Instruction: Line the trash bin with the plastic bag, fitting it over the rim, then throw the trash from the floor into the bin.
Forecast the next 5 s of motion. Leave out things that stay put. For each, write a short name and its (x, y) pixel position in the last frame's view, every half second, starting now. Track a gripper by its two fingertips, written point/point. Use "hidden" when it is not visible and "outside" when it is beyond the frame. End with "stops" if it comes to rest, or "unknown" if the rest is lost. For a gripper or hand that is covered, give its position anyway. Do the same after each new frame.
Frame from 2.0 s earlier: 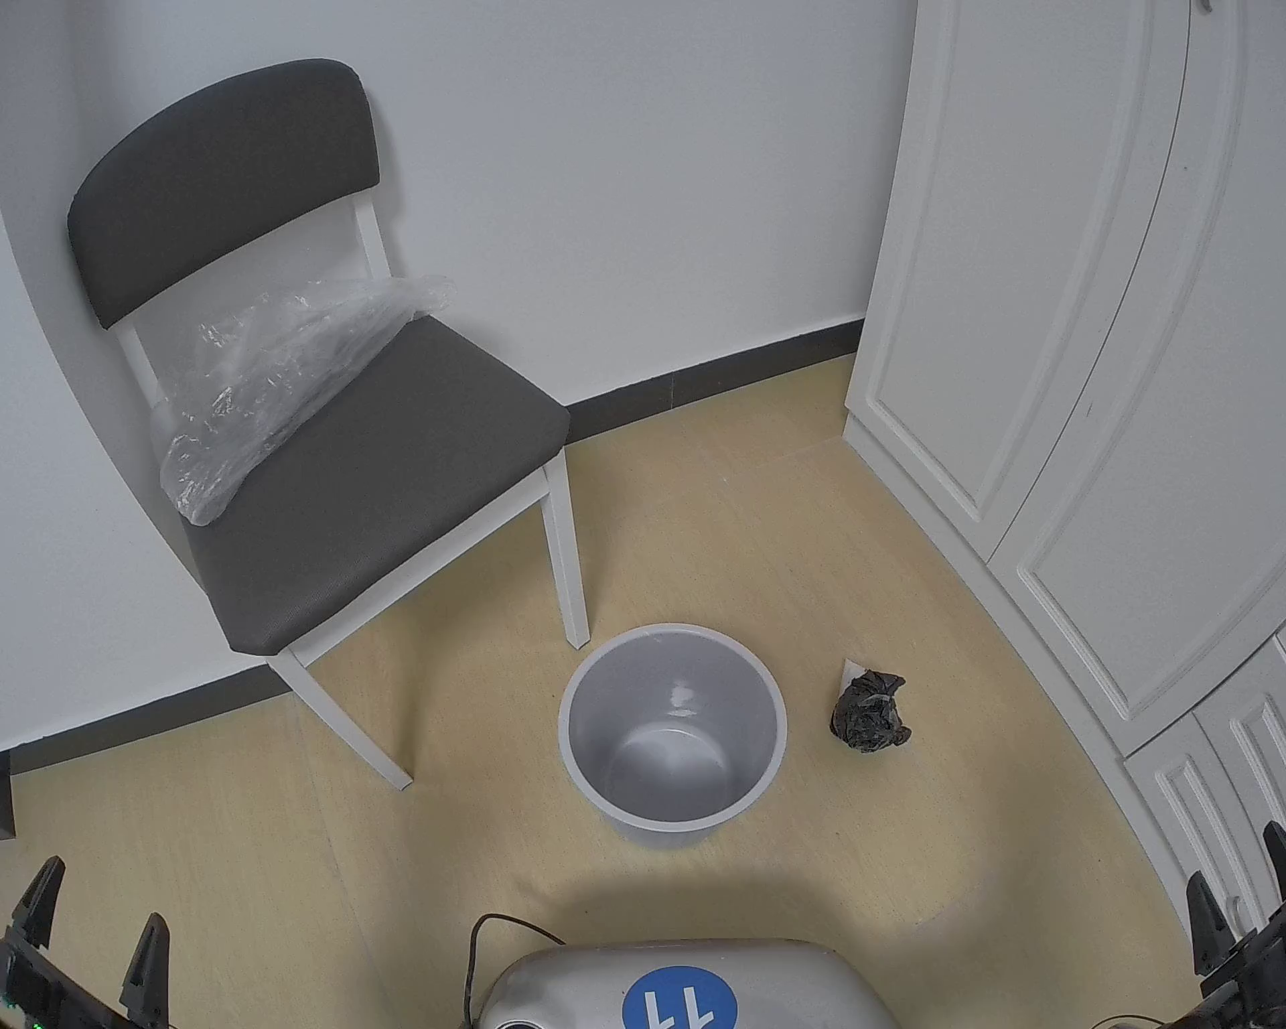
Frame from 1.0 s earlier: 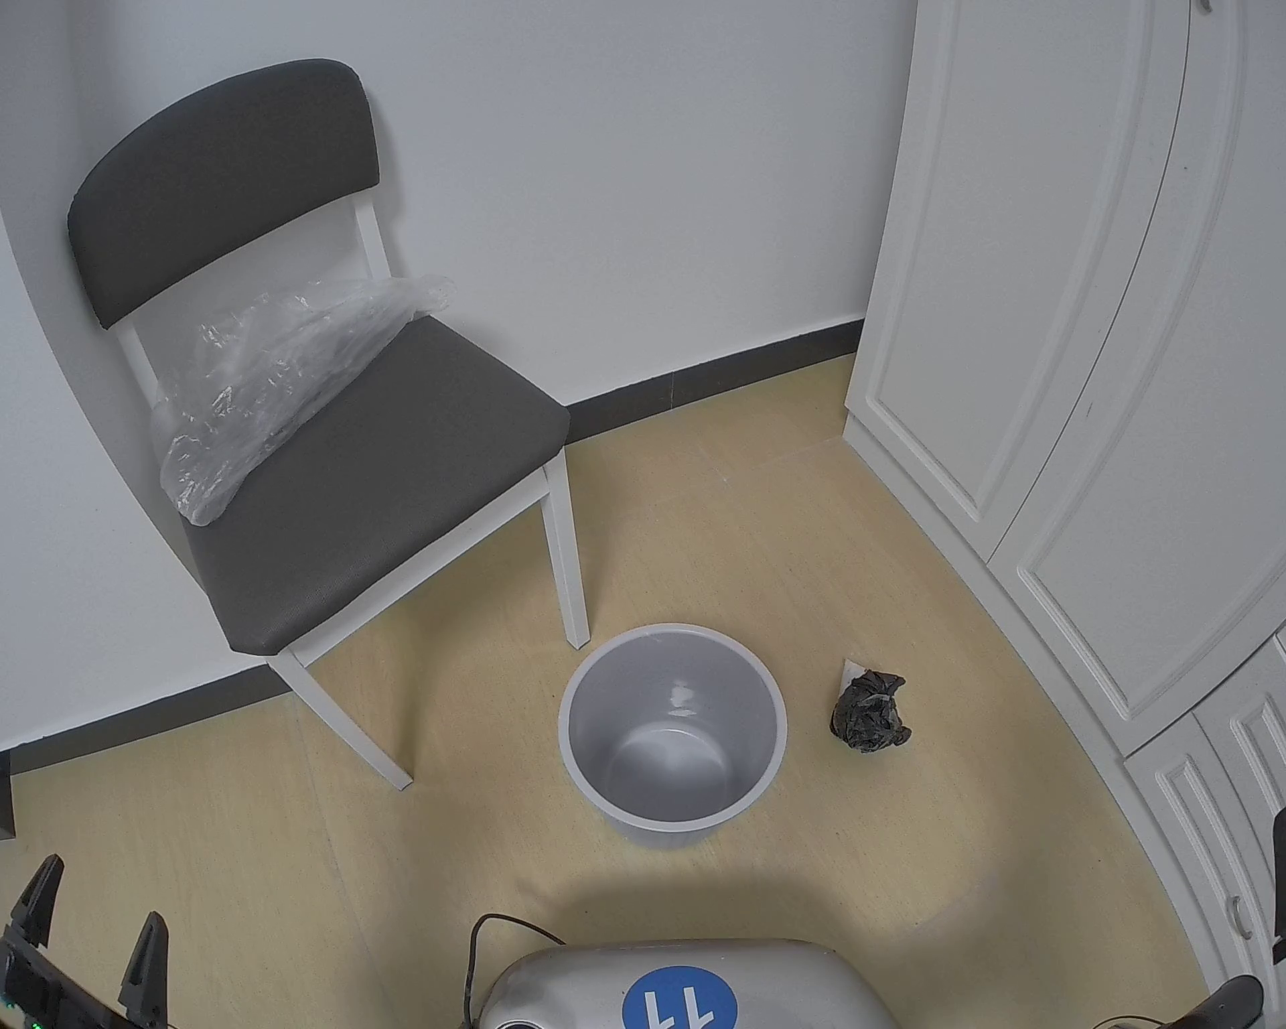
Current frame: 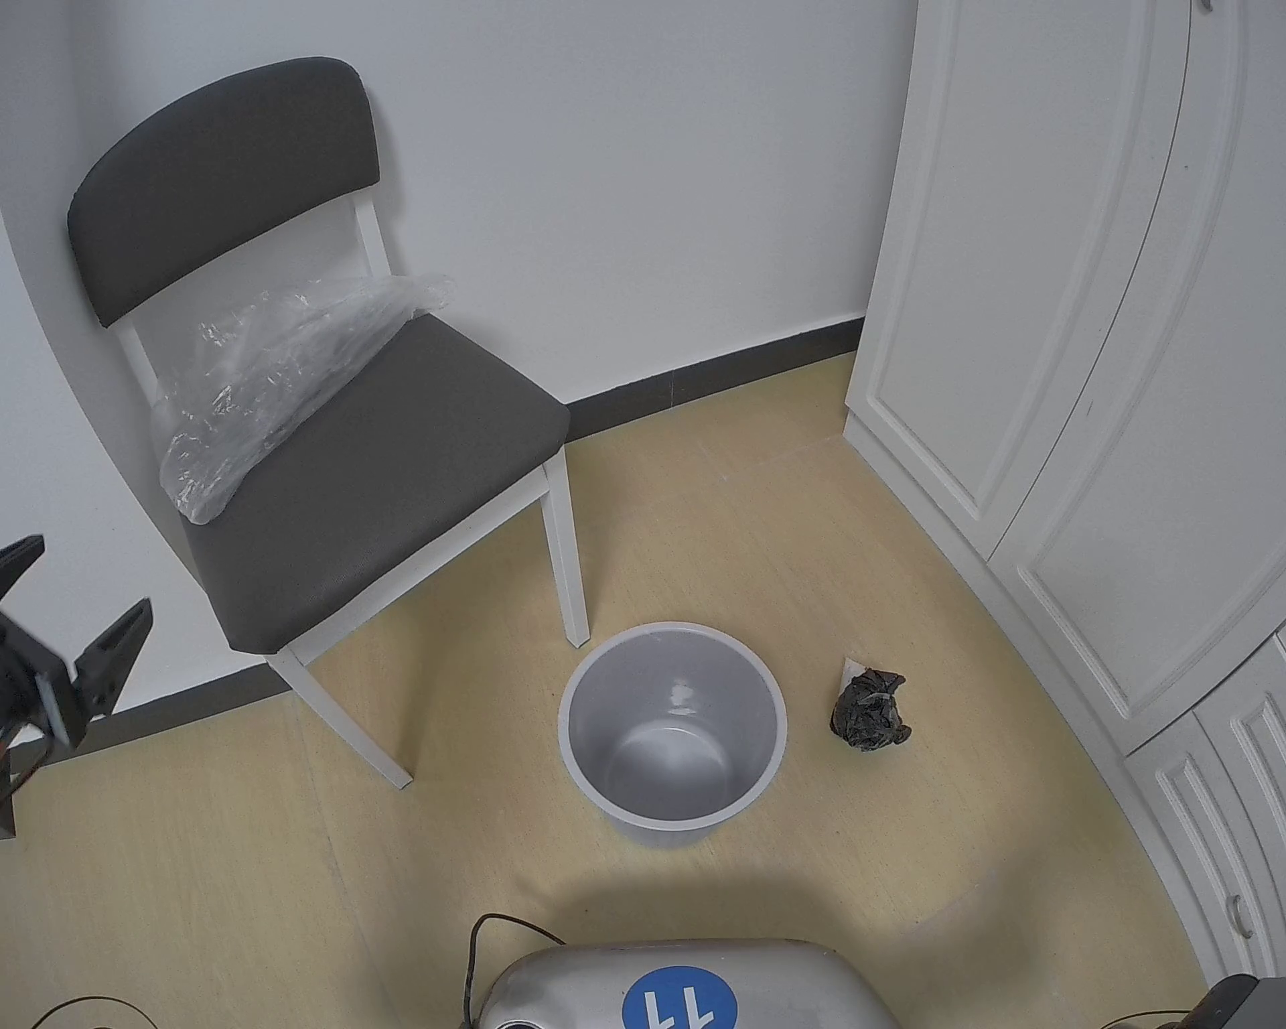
clear plastic bag: (281, 384) (281, 384) (281, 384) (281, 384) (281, 382) (277, 372) (274, 368) (276, 372) (277, 370) (275, 364) (263, 412)
robot's left gripper: (42, 543)/(144, 603) (123, 473)/(216, 537) (134, 439)/(214, 495) (148, 447)/(223, 500) (150, 436)/(221, 484) (115, 405)/(184, 447) (110, 400)/(179, 440) (118, 417)/(187, 458) (141, 429)/(176, 449) (155, 428)/(159, 430) (184, 431)/(189, 432)
robot's right gripper: outside (1194, 442)/(1259, 470) (1188, 457)/(1255, 479) (1193, 460)/(1259, 479) (1204, 459)/(1268, 478) (1213, 457)/(1275, 474) (1215, 459)/(1277, 476) (1213, 463)/(1275, 479) (1208, 468)/(1272, 482) (1193, 479)/(1261, 490) (1161, 467)/(1235, 481)

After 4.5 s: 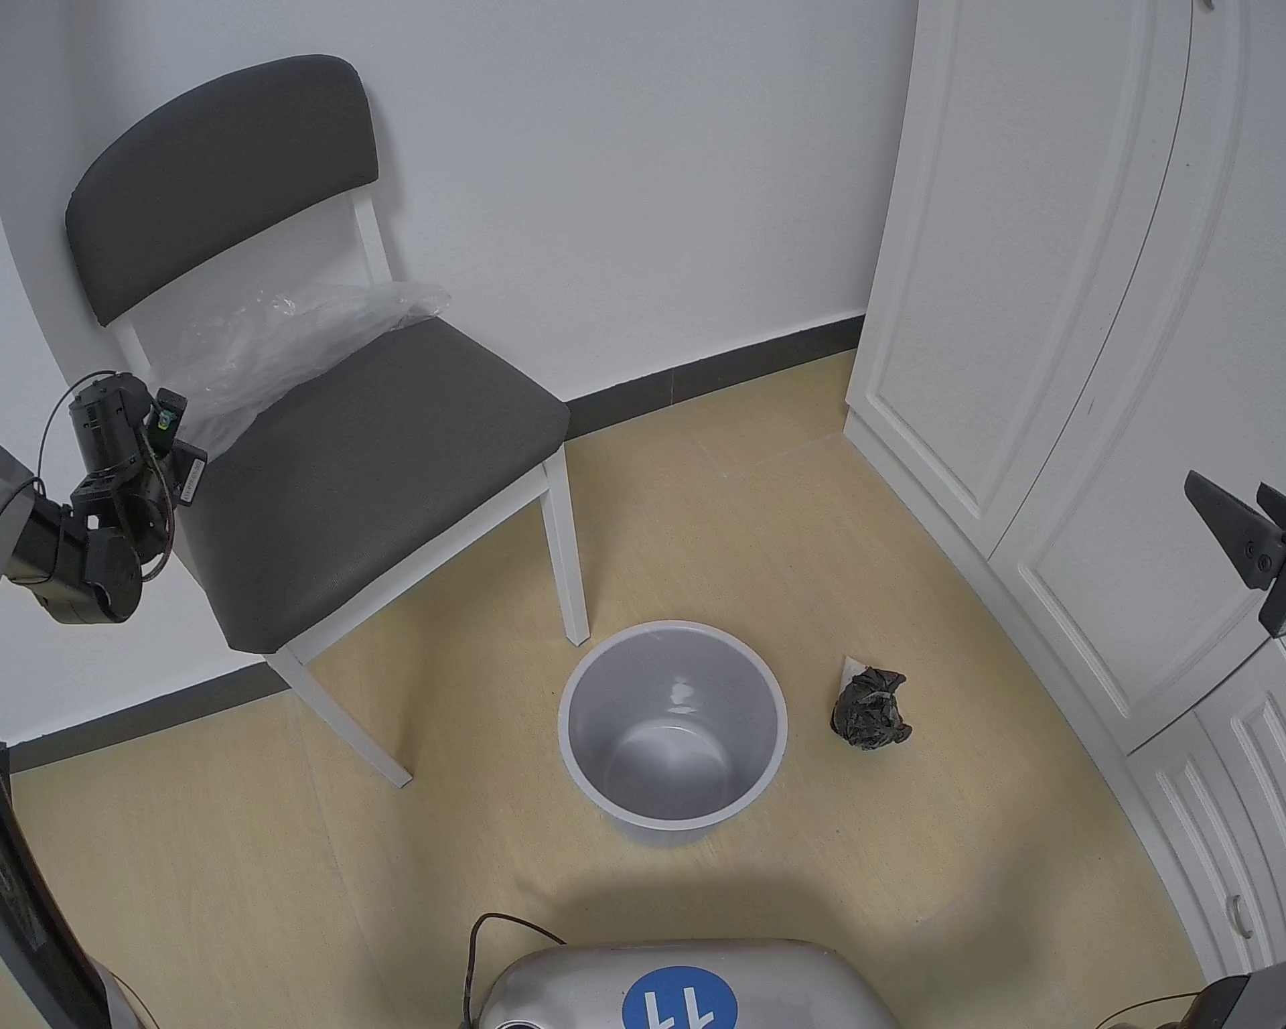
clear plastic bag: (275, 364) (263, 412) (250, 461) (258, 472) (287, 462) (344, 470) (395, 504) (421, 566) (418, 592) (414, 594) (409, 596)
robot's left gripper: (155, 428)/(159, 430) (184, 431)/(189, 432) (134, 547)/(139, 546) (114, 526)/(120, 524) (177, 441)/(183, 439) (218, 389)/(224, 387) (210, 351)/(216, 349) (219, 347)/(225, 345) (202, 335)/(208, 332) stops
robot's right gripper: (1193, 479)/(1261, 490) (1161, 467)/(1235, 481) (1143, 482)/(1221, 493) (1116, 504)/(1200, 510) (1075, 517)/(1166, 520) (1014, 531)/(1110, 535) (942, 591)/(1044, 585) (834, 728)/(949, 692) (771, 764)/(885, 720) (728, 817)/(839, 758) (701, 783)/(816, 745)

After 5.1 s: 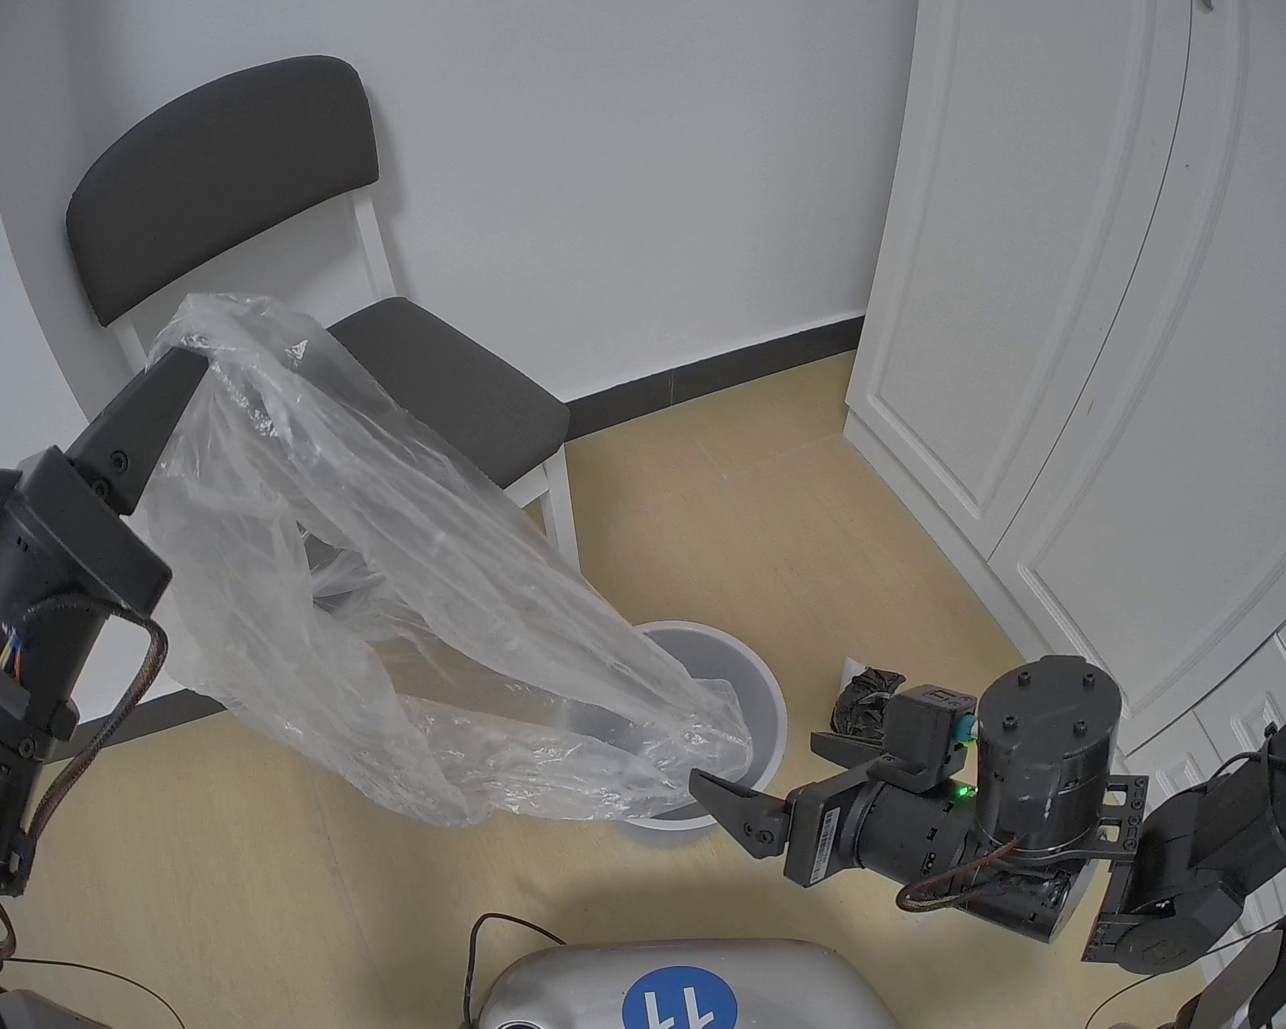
clear plastic bag: (408, 597) (410, 601) (411, 605) (412, 611) (412, 612) (412, 610) (416, 617) (424, 616) (469, 625) (561, 660) (653, 695)
robot's left gripper: (205, 337)/(211, 334) (213, 341)/(219, 339) (213, 341)/(219, 339) (219, 347)/(225, 344) (220, 347)/(225, 345) (221, 351)/(227, 349) (224, 356)/(230, 353) (220, 352)/(226, 350) (222, 358)/(228, 355) (303, 498)/(310, 499) (335, 598)/(341, 601)
robot's right gripper: (697, 775)/(813, 739) (669, 753)/(785, 727) (655, 764)/(770, 739) (650, 767)/(764, 742) (640, 766)/(754, 741) (639, 769)/(752, 744) (639, 769)/(753, 743) (695, 750)/(701, 749) (719, 721)/(725, 720) (839, 619)/(845, 618) (950, 657)/(956, 655)

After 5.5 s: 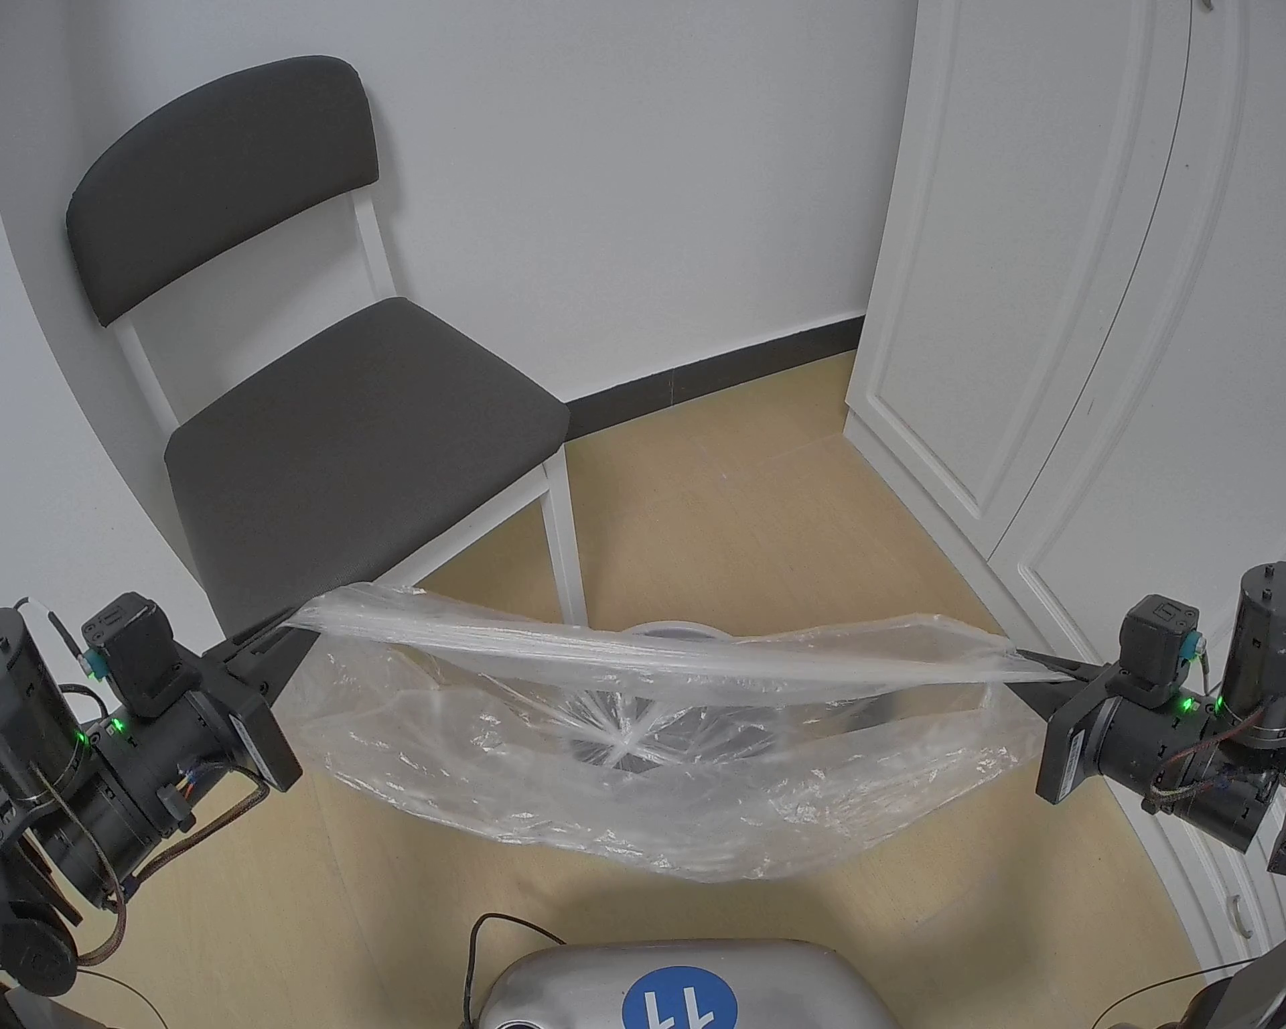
clear plastic bag: (663, 730) (649, 727) (623, 709) (632, 712) (678, 727) (699, 778) (698, 780) (698, 752) (699, 717) (698, 705) (697, 699)
robot's left gripper: (304, 606)/(310, 609) (282, 584)/(288, 585) (268, 508)/(274, 508) (270, 521)/(276, 521) (328, 607)/(334, 609) (430, 690)/(437, 695) (468, 718)/(475, 723) (524, 682)/(531, 686) (549, 607)/(555, 609) (589, 597)/(595, 598) (603, 608)/(609, 609)
robot's right gripper: (1009, 660)/(1014, 657) (1002, 716)/(1007, 711) (998, 773)/(1001, 767) (1014, 754)/(1018, 749) (1027, 718)/(1031, 713) (997, 726)/(1001, 720) (951, 659)/(956, 656) (864, 624)/(869, 623) (832, 608)/(837, 607) (796, 600)/(802, 600) (760, 608)/(765, 608)

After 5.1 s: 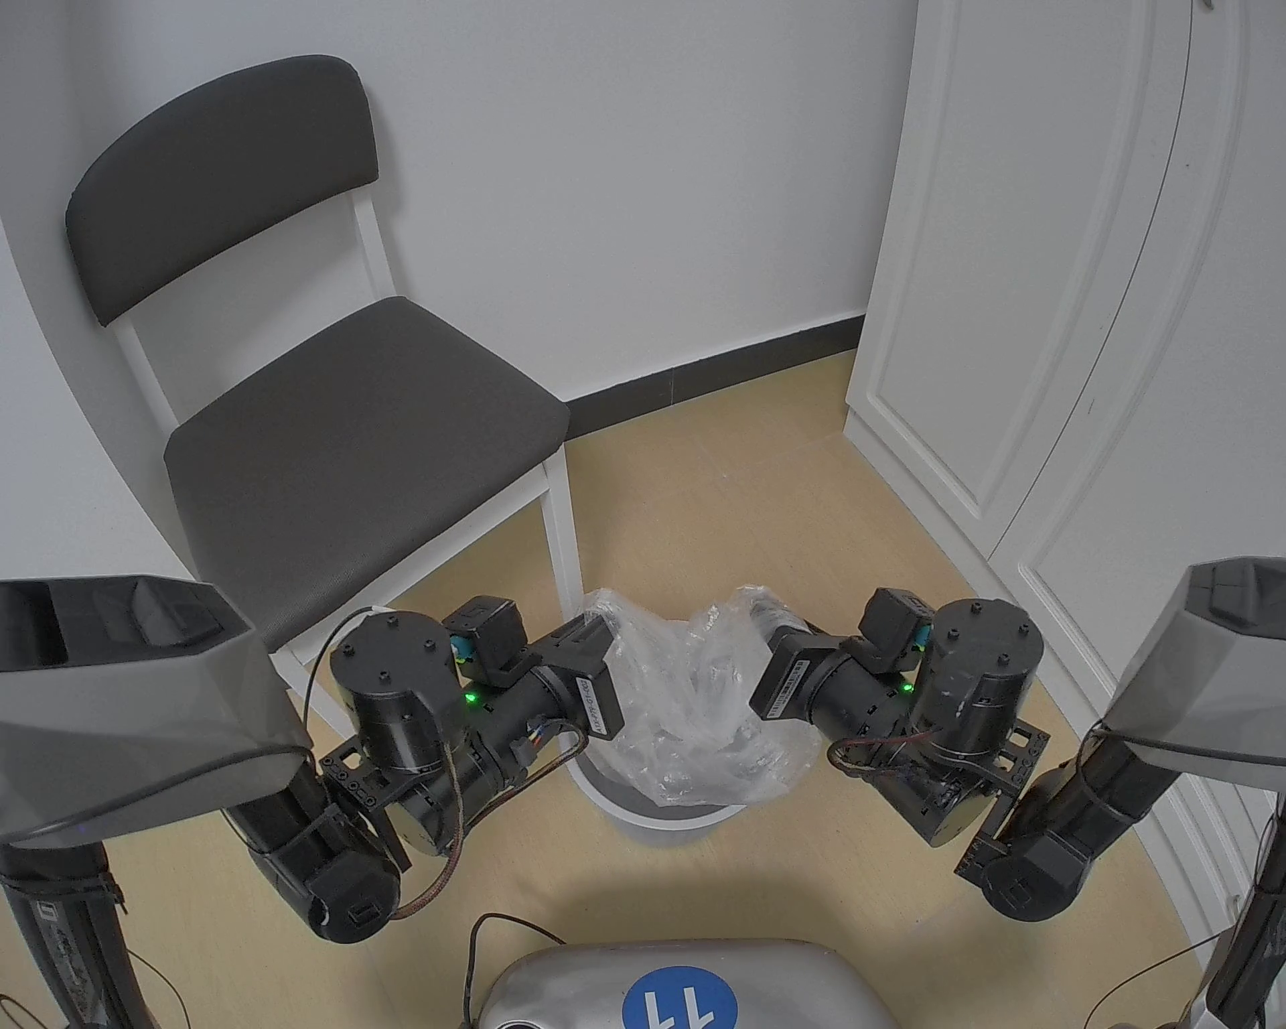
clear plastic bag: (697, 697) (697, 702) (693, 703) (716, 701) (736, 700) (744, 705) (725, 721) (718, 754) (729, 766) (720, 759) (711, 751)
robot's left gripper: (606, 612)/(612, 613) (611, 628)/(617, 629) (595, 625)/(600, 625) (548, 638)/(553, 637) (561, 645)/(566, 645) (577, 662)/(581, 662) (521, 706)/(526, 707) (502, 741)/(507, 743) (499, 754)/(504, 756) (499, 770)/(504, 773) (500, 788)/(504, 790)
robot's right gripper: (758, 607)/(763, 607) (752, 630)/(756, 630) (787, 624)/(792, 624) (871, 617)/(875, 617) (925, 617)/(930, 617) (928, 619)/(932, 618) (924, 636)/(928, 635) (940, 719)/(945, 716) (955, 733)/(960, 731) (955, 742)/(959, 739) (931, 787)/(935, 784)

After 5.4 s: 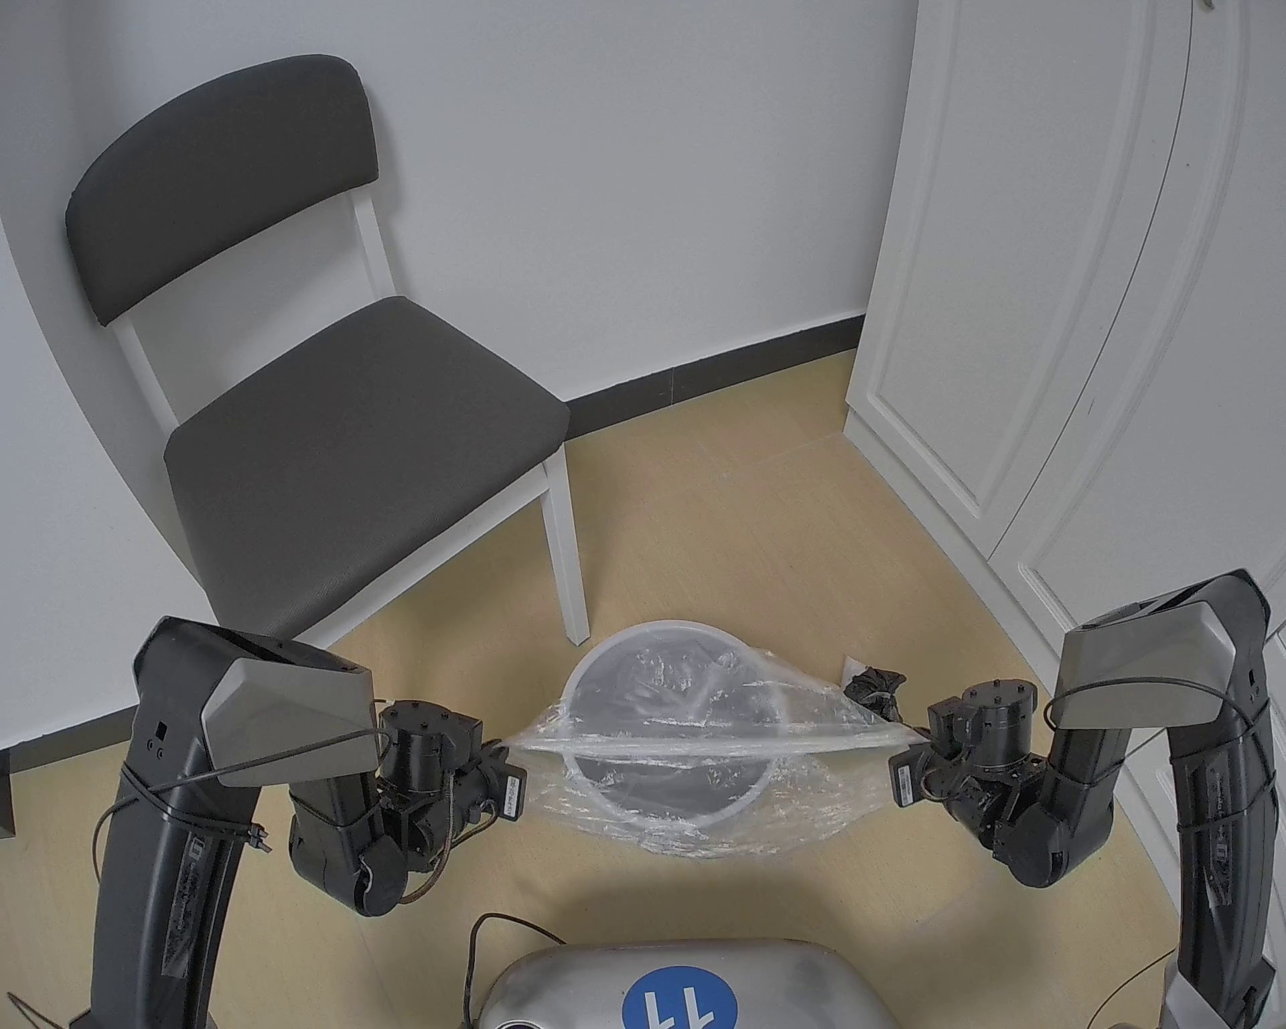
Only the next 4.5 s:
clear plastic bag: (703, 746) (695, 732) (695, 730) (711, 732) (720, 746) (727, 767) (721, 774) (713, 762) stops
robot's left gripper: (498, 746)/(503, 747) (489, 695)/(493, 696) (483, 689)/(488, 689) (475, 707)/(480, 708) (463, 730)/(468, 731) (479, 800)/(485, 803) (484, 811)/(489, 814) (490, 758)/(495, 759) (484, 759)/(489, 760) (475, 744)/(480, 745)
robot's right gripper: (913, 735)/(917, 733) (900, 698)/(904, 696) (907, 697)/(911, 695) (933, 684)/(938, 683) (958, 708)/(963, 705) (960, 762)/(964, 758) (943, 774)/(947, 771) (931, 758)/(935, 756) (933, 764)/(937, 761) (931, 754)/(935, 751)

